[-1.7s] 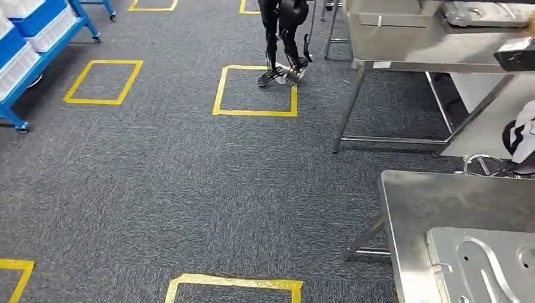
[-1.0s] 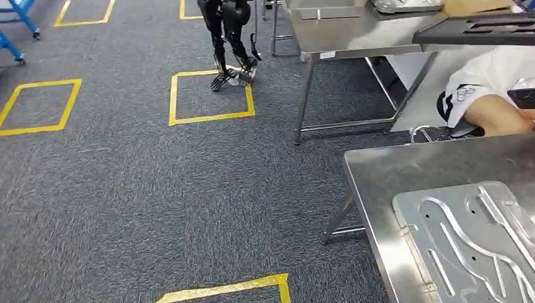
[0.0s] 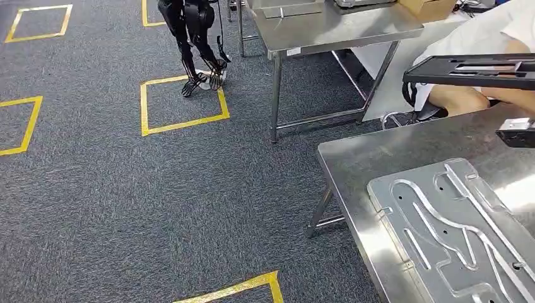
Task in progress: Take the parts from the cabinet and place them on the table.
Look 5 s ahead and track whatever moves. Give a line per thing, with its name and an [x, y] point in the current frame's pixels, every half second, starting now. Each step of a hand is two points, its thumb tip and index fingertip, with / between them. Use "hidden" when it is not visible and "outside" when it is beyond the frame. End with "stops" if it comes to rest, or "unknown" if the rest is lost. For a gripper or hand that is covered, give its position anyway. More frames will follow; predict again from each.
long black slotted bracket: [483, 71] [480, 75] [477, 86] [472, 111] [466, 135] [461, 141] [454, 153] [452, 170] [453, 180] [459, 191] [464, 194]
black bracket with white label: [520, 133] [517, 136] [514, 144] [511, 166] [507, 187] [505, 194] [501, 206] [500, 223] [502, 223] [505, 217] [510, 210]
right robot hand: outside outside outside outside [513, 130]/[523, 158] [506, 138]/[516, 165] [497, 153]/[506, 178] [496, 172]/[501, 199] [494, 170]/[501, 183] [494, 156]/[505, 150] [500, 151]/[511, 145]

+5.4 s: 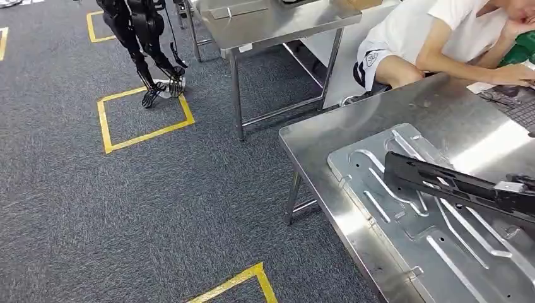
long black slotted bracket: [461, 185] [461, 168] [465, 165] [473, 166] [495, 183] [517, 201] [527, 211] hidden hidden hidden hidden
black bracket with white label: [518, 199] [520, 198] [521, 199] [522, 199] [523, 198] [525, 197] [527, 201] [527, 205] [525, 212] [522, 218] [522, 218]
left robot hand: [507, 178]/[530, 215] outside outside outside outside outside outside outside outside [520, 196]/[533, 226] [518, 197]/[533, 228]

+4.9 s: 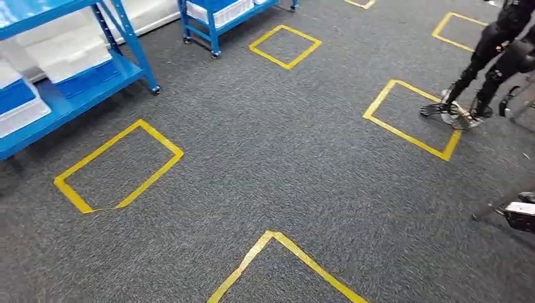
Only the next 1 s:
black bracket with white label: [522, 218] [521, 222] [517, 228]
left robot hand: [519, 196]/[533, 227] [515, 200]/[532, 232] [507, 206]/[525, 239]

